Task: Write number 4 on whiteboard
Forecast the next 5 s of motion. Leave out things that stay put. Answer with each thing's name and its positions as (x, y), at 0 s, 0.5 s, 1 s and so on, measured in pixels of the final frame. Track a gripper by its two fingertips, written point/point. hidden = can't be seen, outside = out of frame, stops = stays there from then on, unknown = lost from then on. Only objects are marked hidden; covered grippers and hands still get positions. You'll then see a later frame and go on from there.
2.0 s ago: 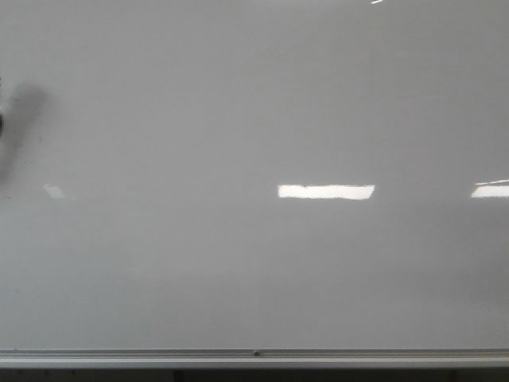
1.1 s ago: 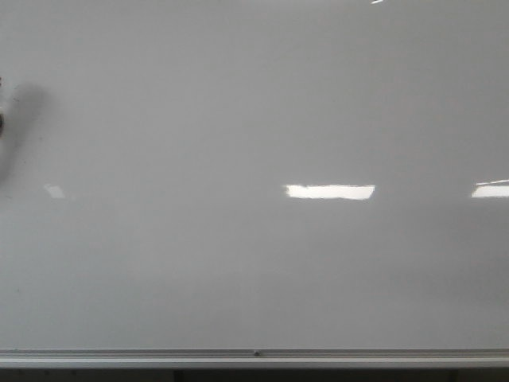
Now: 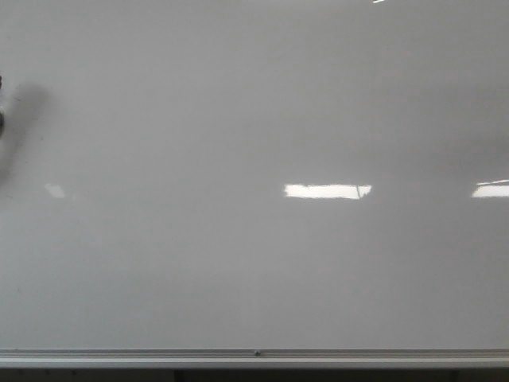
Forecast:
black whiteboard marker with taped barrel: (1, 122) (1, 122) (1, 122) (1, 122) (1, 122) (29, 130) (74, 144) (119, 158) (166, 167) (185, 168) (188, 167)
robot's left gripper: outside outside outside outside outside outside outside (69, 208)/(70, 213) (136, 212)/(130, 219) (142, 216)/(135, 224) (148, 215)/(141, 222)
robot's right gripper: outside outside outside outside outside outside outside outside outside (361, 21)/(371, 46) (222, 136)/(251, 137)

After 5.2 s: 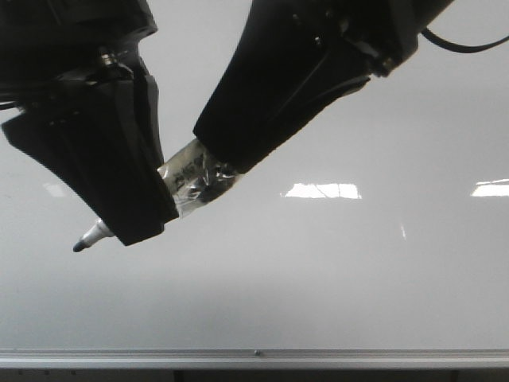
black whiteboard marker with taped barrel: (189, 167) (230, 155) (388, 125) (428, 47) (428, 7) (404, 52) (412, 99) (484, 71) (452, 17) (450, 62) (454, 162)
robot's left gripper: (148, 215)/(141, 222) (165, 204)/(156, 217) (182, 186)/(173, 212) (178, 197)/(178, 198) stops
robot's right gripper: (230, 135)/(244, 136) (249, 130)/(257, 131) (434, 104)/(440, 106) (497, 16)/outside outside (431, 32)/(445, 35) (409, 81)/(423, 84) outside outside/(490, 0) (472, 13)/(486, 17) (476, 154)/(491, 157)

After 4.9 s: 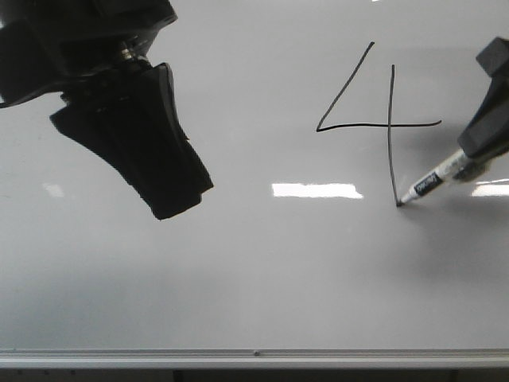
black whiteboard marker with taped barrel: (453, 167) (388, 134) (301, 102) (269, 94) (167, 83) (21, 70) hidden hidden hidden hidden hidden
robot's left gripper: (179, 197)/(179, 197) (203, 180)/(203, 186) (238, 141)/(246, 158) (244, 150)/(245, 154) (170, 132)/(173, 134) outside outside outside outside outside outside
robot's right gripper: (473, 142)/(488, 145) (410, 61)/(420, 69) (331, 59)/(340, 69) (318, 45)/(327, 57) outside outside outside stops

